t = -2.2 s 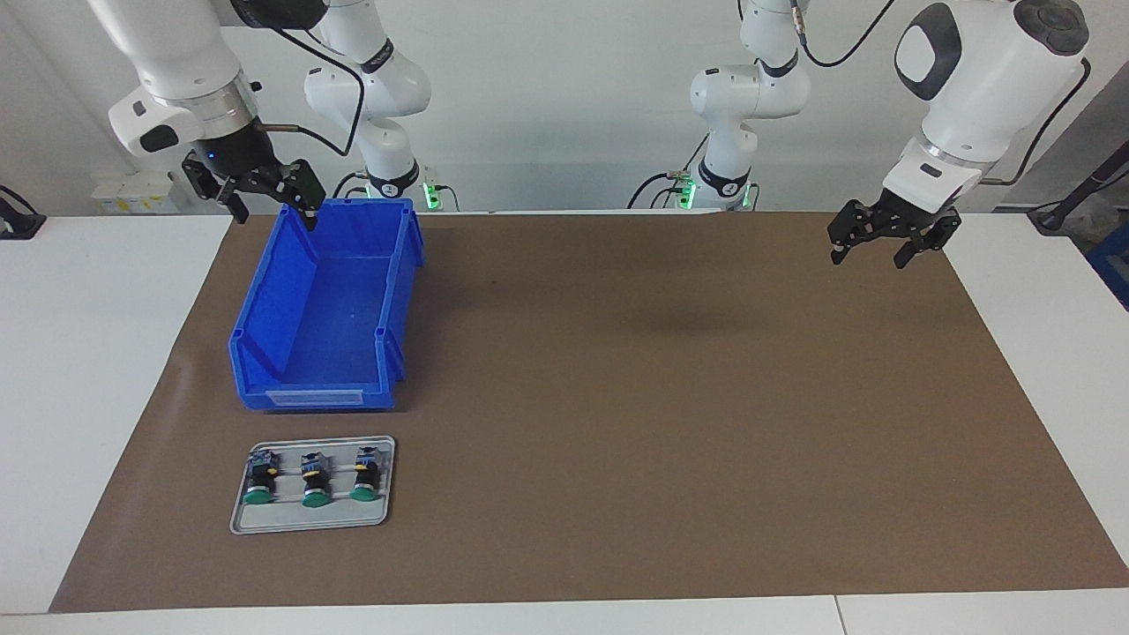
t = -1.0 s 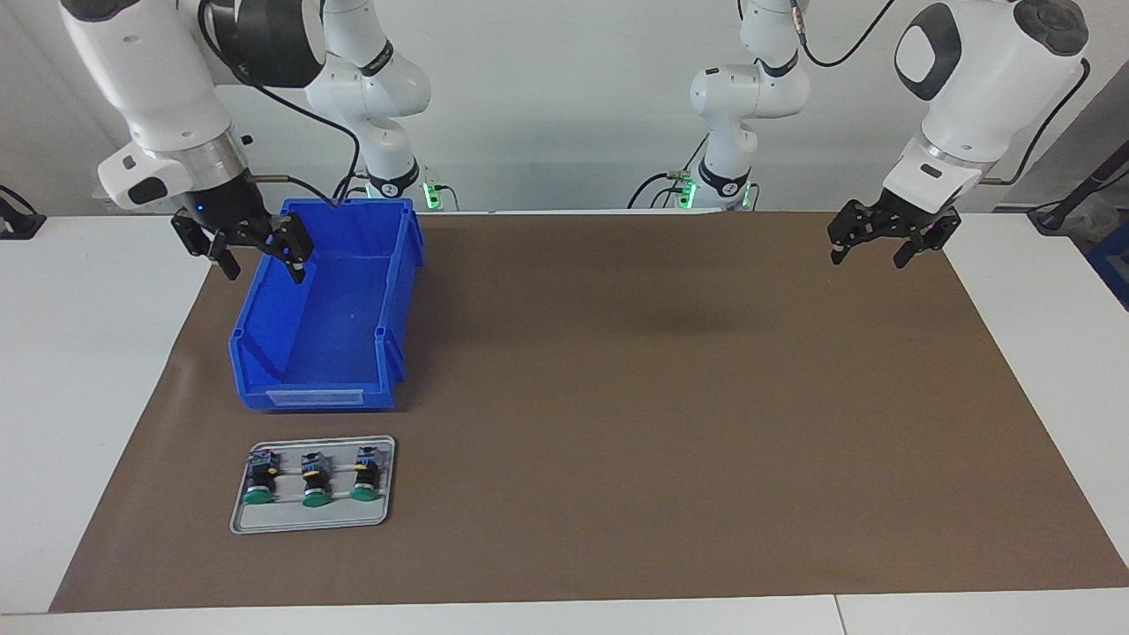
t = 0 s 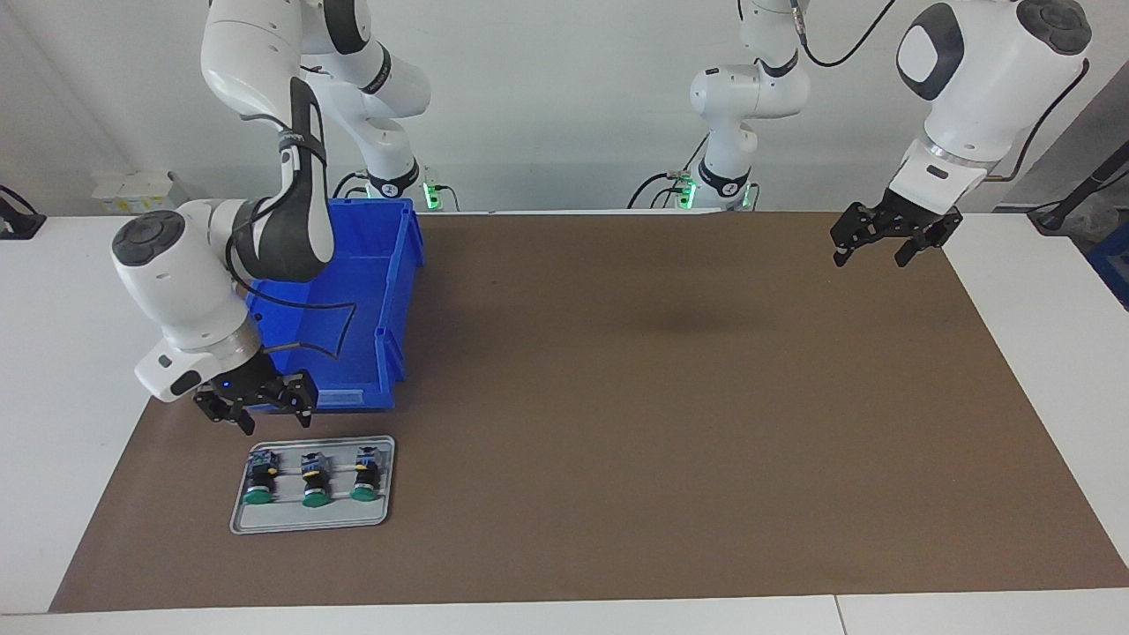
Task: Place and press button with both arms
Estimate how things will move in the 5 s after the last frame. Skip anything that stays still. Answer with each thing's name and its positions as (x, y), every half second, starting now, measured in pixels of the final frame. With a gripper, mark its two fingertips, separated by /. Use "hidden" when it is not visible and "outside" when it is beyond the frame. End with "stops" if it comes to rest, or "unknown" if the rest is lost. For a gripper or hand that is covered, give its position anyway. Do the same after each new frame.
green-capped push button: (316, 480) (316, 480) (316, 480) (309, 481) (314, 444) (413, 412) (506, 370) (570, 345) (629, 340) (648, 340) (652, 342)
robot's left gripper: (843, 260)/(900, 260) (845, 260)/(902, 259) (845, 261)/(902, 260) (850, 265)/(907, 264) (865, 260)/(925, 259) (866, 271)/(926, 270) (859, 281)/(920, 282) (852, 279)/(914, 286) stops
robot's right gripper: (252, 430)/(305, 423) (269, 466)/(316, 458) (284, 474)/(328, 466) (299, 474)/(319, 470) (307, 435)/(327, 434) (413, 397)/(430, 402) (520, 358)/(531, 369) (581, 331)/(586, 344) (643, 333)/(645, 346) (668, 333)/(671, 346) (657, 338)/(659, 350)

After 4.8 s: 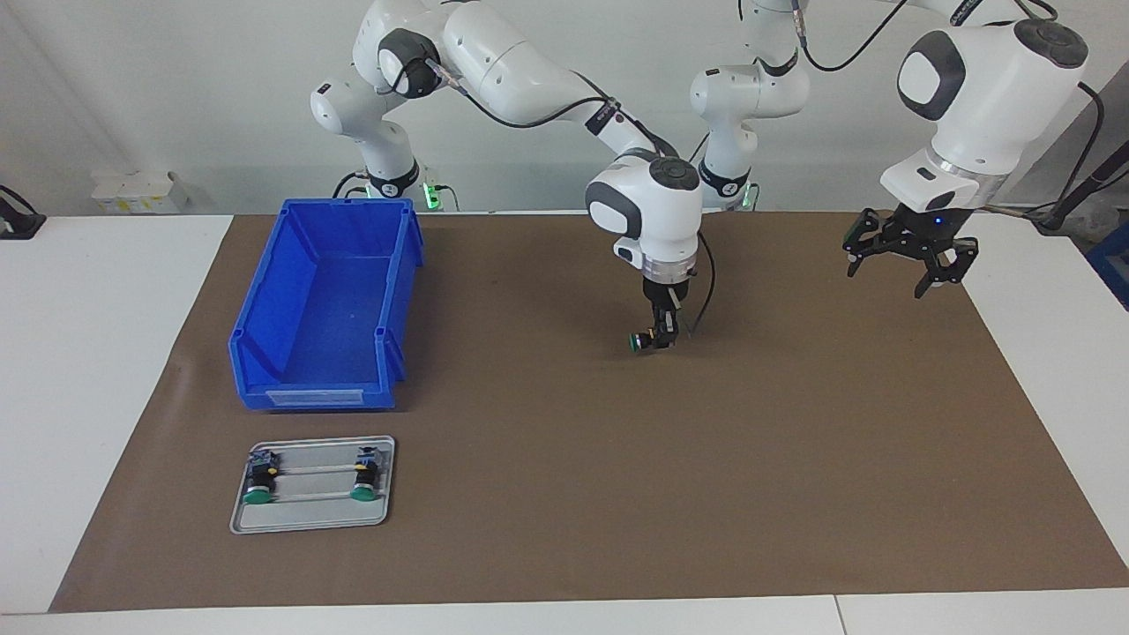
robot's left gripper: (856, 272)/(918, 291) (854, 276)/(916, 295) (852, 275)/(914, 297) (789, 282)/(839, 315) (711, 301)/(742, 338) (658, 304)/(680, 344) (623, 320)/(637, 359) (623, 321)/(636, 359) (622, 316)/(634, 353) (624, 324)/(634, 356) (630, 323)/(639, 358)
robot's right gripper: (660, 335)/(663, 347) (656, 334)/(659, 354) (612, 302)/(623, 338) (502, 290)/(525, 324) (355, 268)/(393, 293) (255, 253)/(309, 267) (230, 235)/(292, 242) (230, 234)/(294, 239) (235, 232)/(298, 237) stops

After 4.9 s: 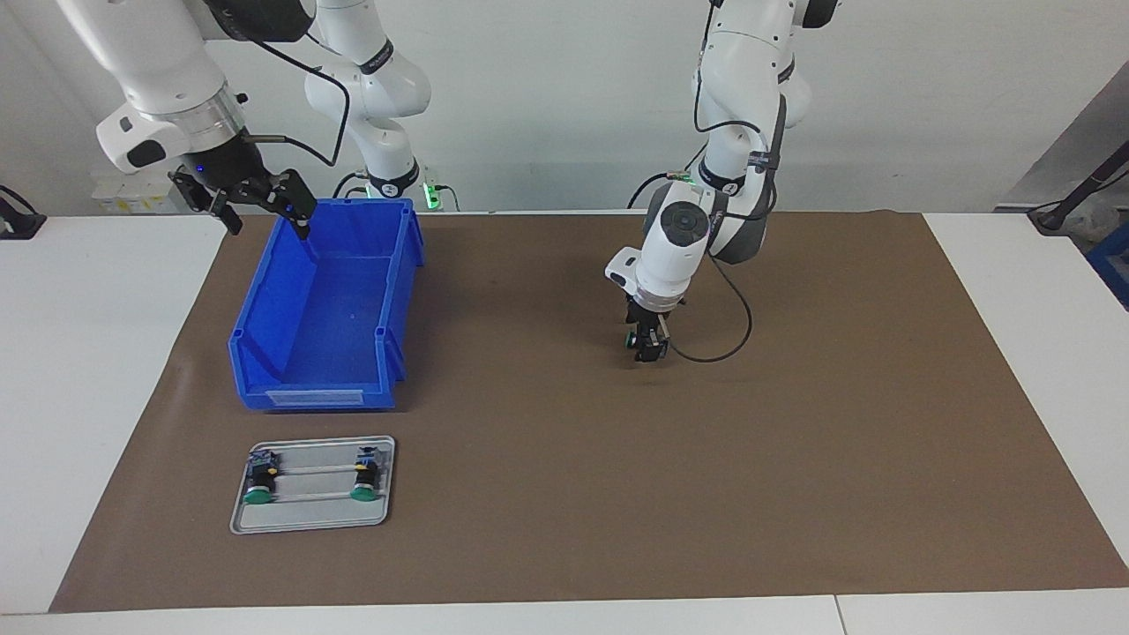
green-capped push button: (647, 347) (647, 347) (647, 346) (649, 347) (660, 351) (683, 358) (708, 356) (712, 347) (716, 338) (715, 328) (712, 322)
robot's left gripper: (630, 323)/(639, 358) (629, 326)/(638, 359) (629, 333)/(636, 358) (631, 341)/(635, 357) (646, 351)/(651, 366) (667, 355)/(676, 372) (702, 352)/(712, 370) (717, 345)/(727, 365) (712, 331)/(720, 347) (698, 328)/(707, 343) (704, 317)/(712, 332)

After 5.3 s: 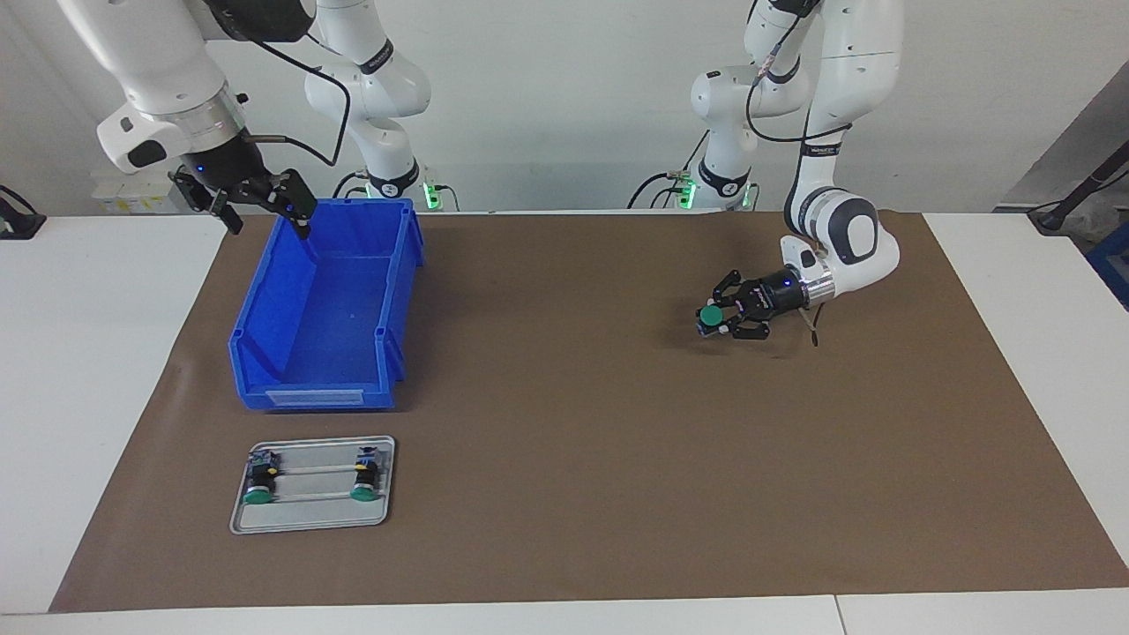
green-capped push button: (711, 321) (711, 339) (694, 333) (676, 326) (674, 326) (674, 323) (677, 314) stops
robot's left gripper: (700, 316)/(707, 331) (699, 336)/(708, 351) (677, 325)/(684, 340) (666, 321)/(672, 336) (663, 320)/(671, 338) (664, 314)/(674, 339) (667, 308)/(680, 345) (666, 302)/(680, 342) (663, 298)/(677, 338) (706, 293)/(721, 332) (765, 306)/(787, 348)

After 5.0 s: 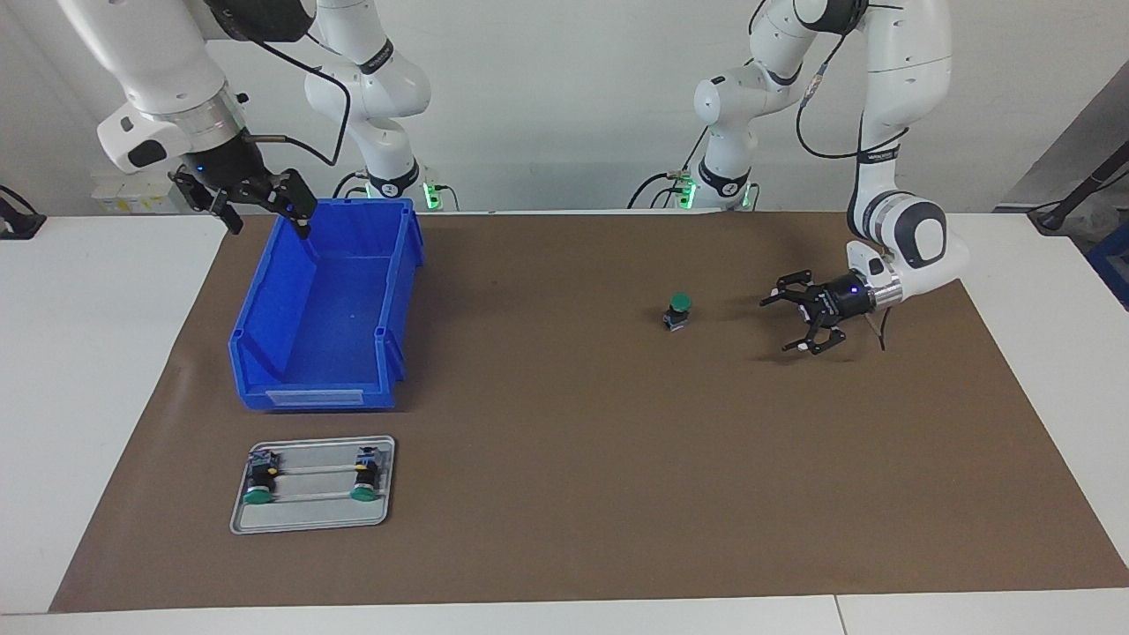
robot's left gripper: (762, 306)/(784, 347) (797, 316)/(824, 360) (816, 309)/(844, 356) (764, 296)/(803, 331) (707, 303)/(744, 316) (700, 301)/(701, 301) (686, 293)/(687, 293) stops

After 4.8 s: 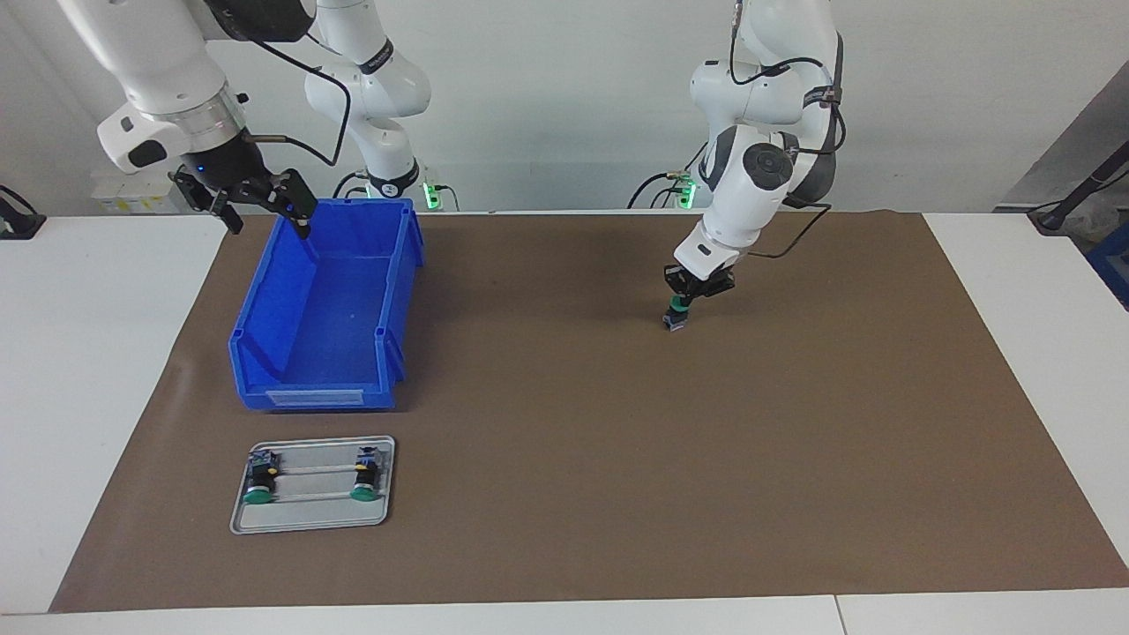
robot's left gripper: (684, 302)/(684, 302) (700, 292)/(701, 292) (794, 291)/(794, 291) (839, 296)/(842, 296) (843, 294)/(892, 291) (853, 266)/(915, 265) (848, 268)/(909, 266) (843, 264)/(903, 263) stops

